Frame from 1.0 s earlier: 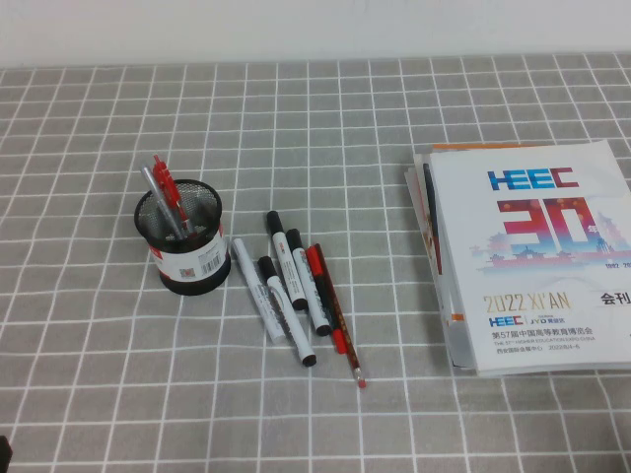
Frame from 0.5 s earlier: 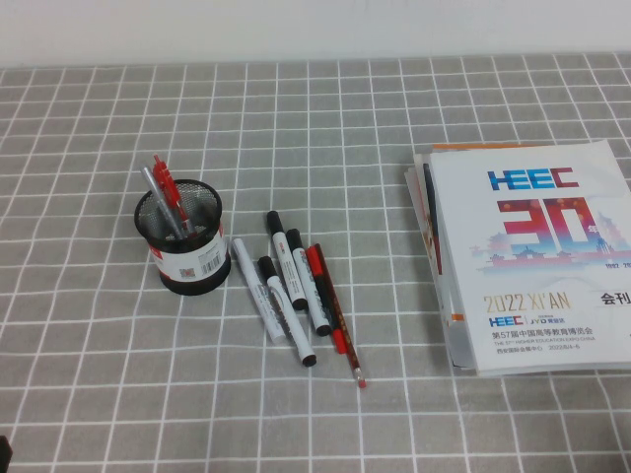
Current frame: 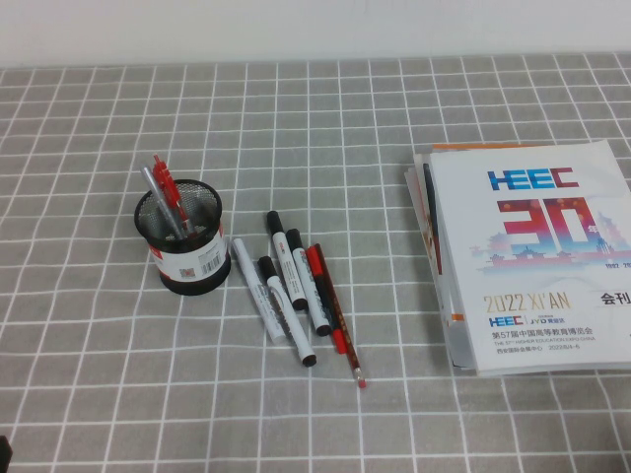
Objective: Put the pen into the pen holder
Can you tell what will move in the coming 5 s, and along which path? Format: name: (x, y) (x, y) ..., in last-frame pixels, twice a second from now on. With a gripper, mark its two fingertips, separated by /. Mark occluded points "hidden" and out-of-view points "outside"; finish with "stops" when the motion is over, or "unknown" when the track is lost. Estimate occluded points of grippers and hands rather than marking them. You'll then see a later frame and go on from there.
red pencil with eraser: (340, 315) (340, 315) (340, 315) (340, 315) (340, 315) (340, 315) (340, 315) (340, 315) (339, 315) (340, 301) (344, 269)
red and black pen: (326, 300) (326, 300) (326, 300) (326, 300) (326, 300) (326, 300) (326, 300) (326, 300) (316, 301) (311, 303) (311, 303)
white marker with black cap: (287, 311) (287, 311) (287, 311) (287, 311) (287, 311) (287, 311) (287, 311) (287, 311) (278, 314) stops
robot's right gripper: outside outside outside outside outside (532, 275)/(532, 275) (405, 297)/(405, 297) (346, 286)/(369, 275) (334, 302)/(355, 292) (333, 302)/(346, 296) (337, 255)/(339, 254)

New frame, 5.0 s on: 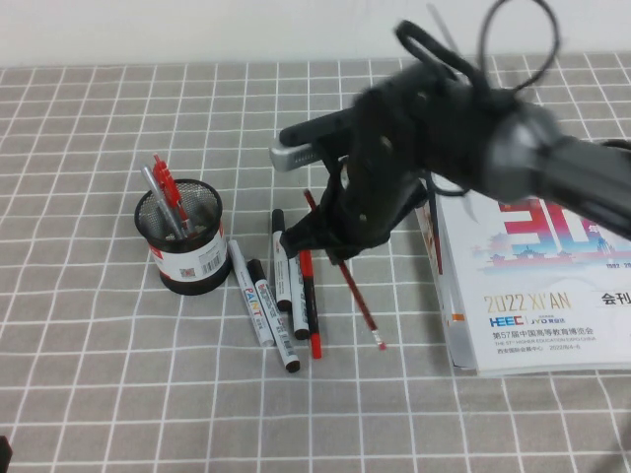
red pencil with eraser: (344, 269) (243, 141) (174, 119) (169, 176) (165, 186) stops
robot's right gripper: (337, 255)/(339, 254) (223, 107)/(225, 106) (175, 118)/(177, 117) (172, 128)/(193, 117) (309, 160)/(310, 160) (494, 250)/(494, 250) outside outside outside outside outside

